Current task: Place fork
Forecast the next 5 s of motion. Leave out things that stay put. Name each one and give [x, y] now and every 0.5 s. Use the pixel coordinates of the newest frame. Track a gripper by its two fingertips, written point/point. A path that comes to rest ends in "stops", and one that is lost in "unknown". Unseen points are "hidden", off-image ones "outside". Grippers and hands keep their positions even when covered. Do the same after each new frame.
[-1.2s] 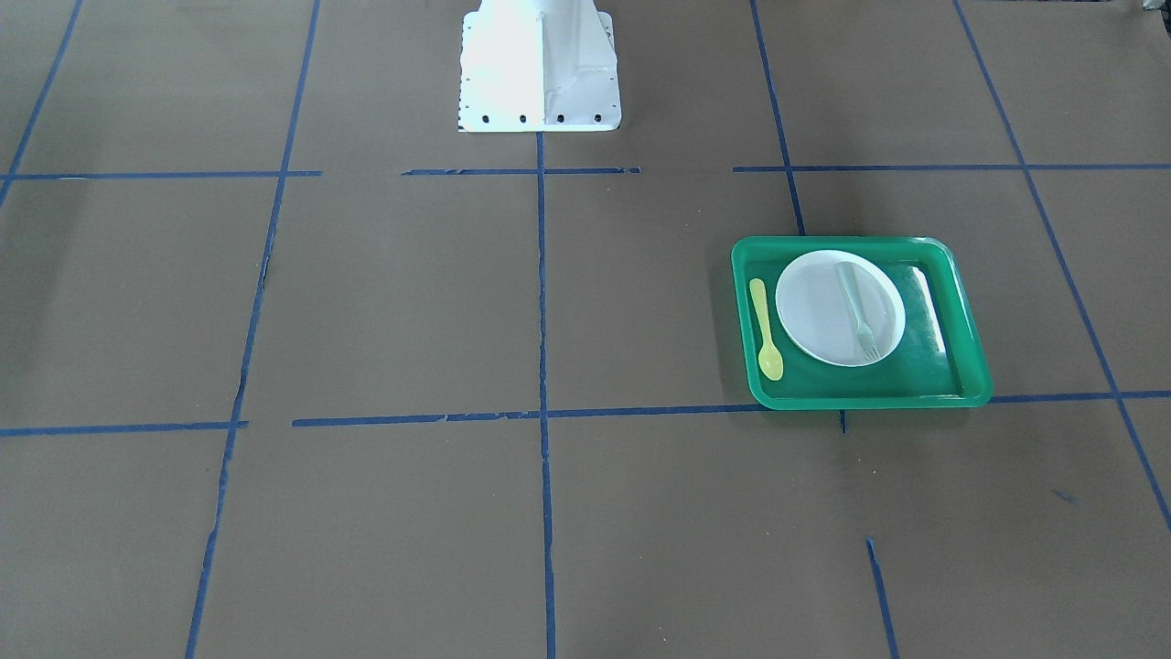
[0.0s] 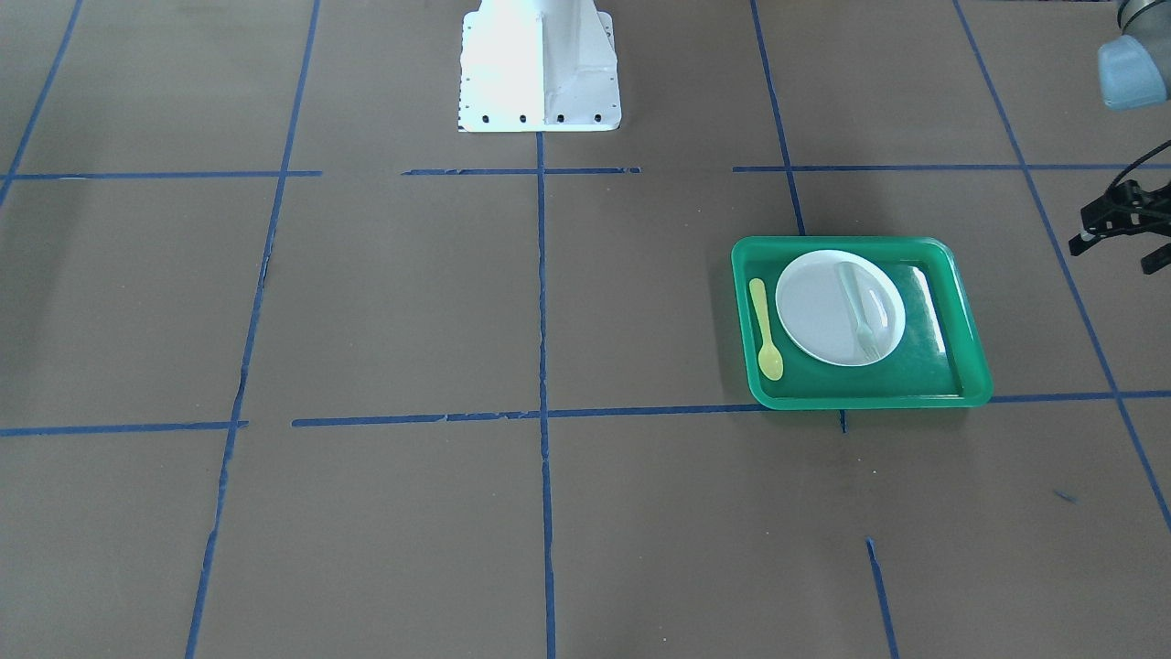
pale translucent plastic fork: [856, 309] [856, 309] [856, 309] [856, 309] [856, 309] [858, 309] [877, 305] [897, 301] [914, 303] [926, 317] [925, 325]
robot's left gripper: [1138, 271]/[1074, 252] [991, 274]/[935, 257] [925, 311]/[869, 298] [905, 323]/[850, 314] [889, 322]/[837, 314] [875, 321]/[829, 313] [853, 319]/[840, 317] [863, 306]/[855, 304] [916, 304]/[908, 302] [926, 321]/[918, 320] [935, 335]/[913, 332]

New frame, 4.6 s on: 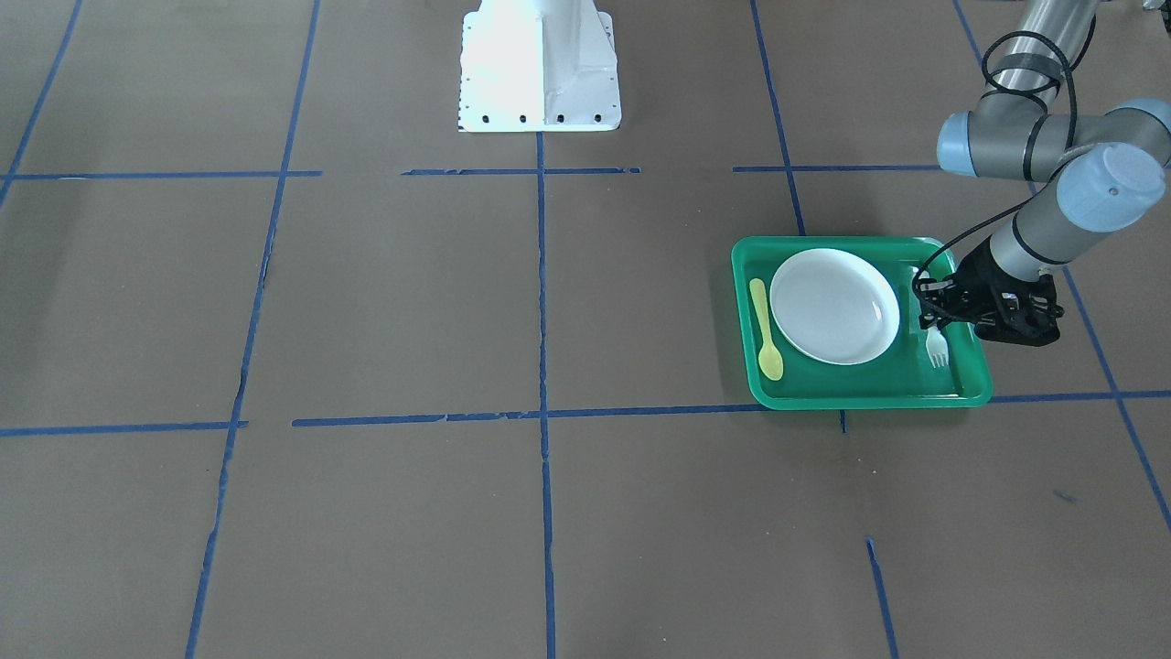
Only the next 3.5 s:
robot's left gripper: [927, 328]/[918, 327] [952, 336]/[909, 330] [1071, 348]/[1006, 336] outside outside outside outside outside

